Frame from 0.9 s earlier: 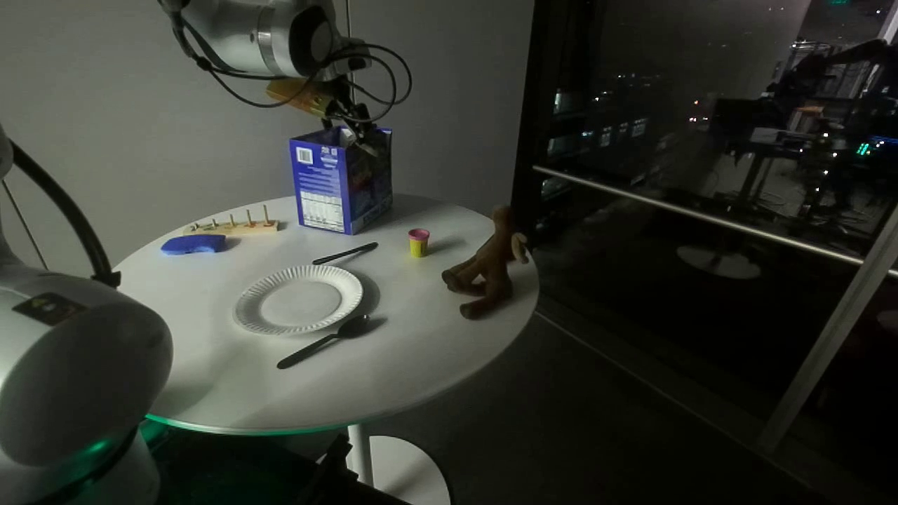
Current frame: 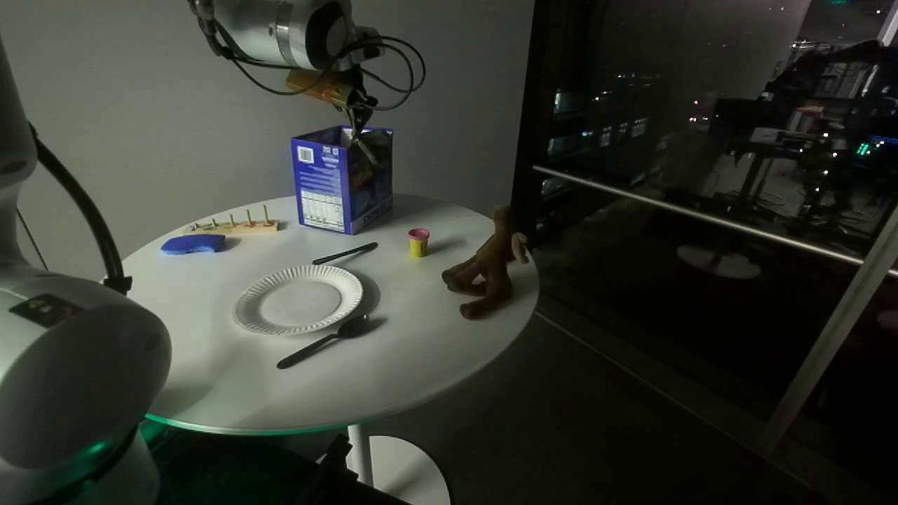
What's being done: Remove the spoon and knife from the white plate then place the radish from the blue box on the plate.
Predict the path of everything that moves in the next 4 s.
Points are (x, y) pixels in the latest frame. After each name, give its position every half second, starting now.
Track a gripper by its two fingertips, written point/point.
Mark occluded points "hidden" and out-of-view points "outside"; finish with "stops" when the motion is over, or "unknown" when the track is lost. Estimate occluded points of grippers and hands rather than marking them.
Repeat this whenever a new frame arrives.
red plush radish with leaves: (355, 150) (369, 112) (384, 62) (354, 131) (317, 195) (289, 243) (283, 263) (291, 266) (299, 268)
gripper: (359, 127)/(357, 127) (361, 63)/(357, 62) (376, 9)/(372, 8) (358, 68)/(354, 68) (325, 134)/(321, 134) (298, 183)/(294, 182) (290, 219)/(286, 217) (300, 220)/(284, 212) (315, 192)/(281, 174)

